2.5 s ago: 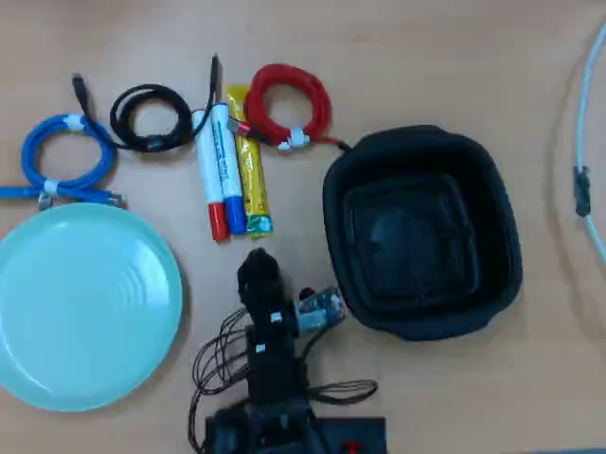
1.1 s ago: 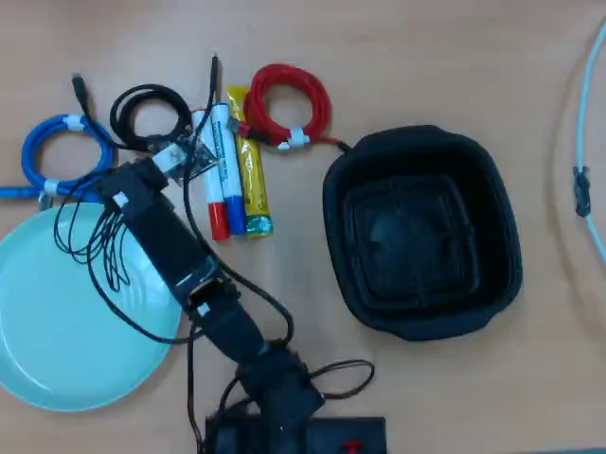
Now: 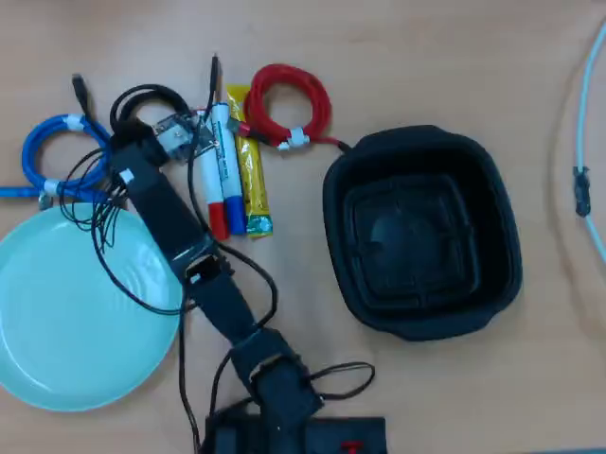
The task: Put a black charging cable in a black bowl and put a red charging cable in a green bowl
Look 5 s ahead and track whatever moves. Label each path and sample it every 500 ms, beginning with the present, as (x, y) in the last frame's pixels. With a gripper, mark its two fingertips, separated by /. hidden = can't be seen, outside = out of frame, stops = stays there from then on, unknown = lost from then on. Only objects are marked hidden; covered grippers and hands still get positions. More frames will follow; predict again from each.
black charging cable: (150, 115) (150, 115) (149, 118) (146, 131) (119, 152) (164, 161) (286, 158) (367, 177) (403, 200) (406, 206) (402, 209)
gripper: (126, 126)/(140, 175) (131, 119)/(143, 167) (149, 141)/(153, 158) (151, 156)/(152, 160) (113, 163)/(115, 166) (134, 158)/(136, 161) (285, 137)/(284, 141) (387, 168)/(385, 171) (418, 202)/(411, 209) (389, 125)/(361, 183) (231, 92)/(241, 154)

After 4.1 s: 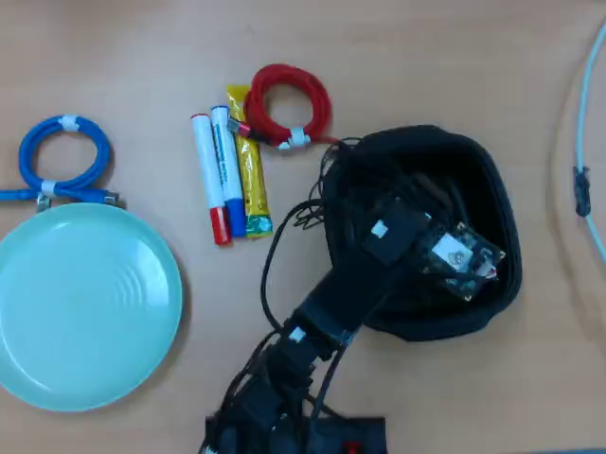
black charging cable: (410, 204) (406, 207) (401, 209) (397, 212) stops
red charging cable: (288, 108) (288, 108) (288, 108) (288, 108) (288, 108) (288, 108) (280, 113) (253, 109) (211, 113) (110, 161) (50, 246)
white marker with red cap: (211, 180) (211, 180) (211, 180) (211, 180) (211, 180) (211, 180) (195, 184) (191, 185) stops
white marker with blue cap: (228, 171) (228, 171) (228, 171) (228, 171) (228, 171) (228, 171) (212, 176) (208, 177) stops
yellow stick packet: (249, 161) (249, 161) (249, 161) (249, 161) (249, 161) (249, 161) (238, 178) (235, 180) stops
gripper: (431, 185)/(409, 209) (353, 108)/(336, 169) (227, 99)/(237, 157) (266, 117)/(254, 165) (274, 108)/(261, 155) (273, 115)/(263, 160) (266, 148)/(265, 154) (252, 145)/(251, 151) (213, 133)/(213, 138) (111, 177)/(114, 182) (40, 272)/(45, 275)

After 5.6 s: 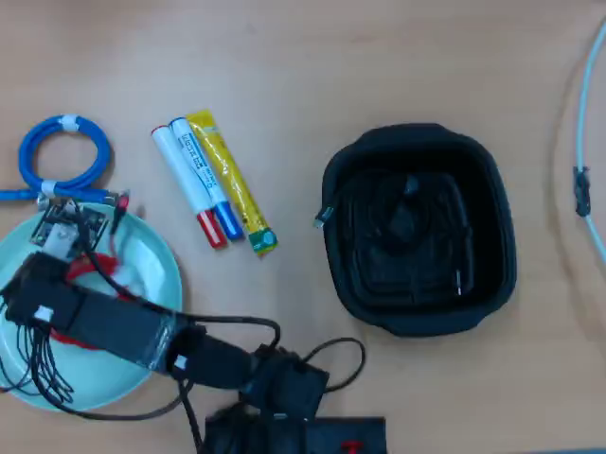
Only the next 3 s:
gripper: (27, 281)/(50, 295) (45, 269)/(70, 286) (162, 161)/(178, 185) (254, 177)/(263, 198) (271, 214)/(277, 238) (281, 250)/(284, 270) (280, 268)/(282, 288)

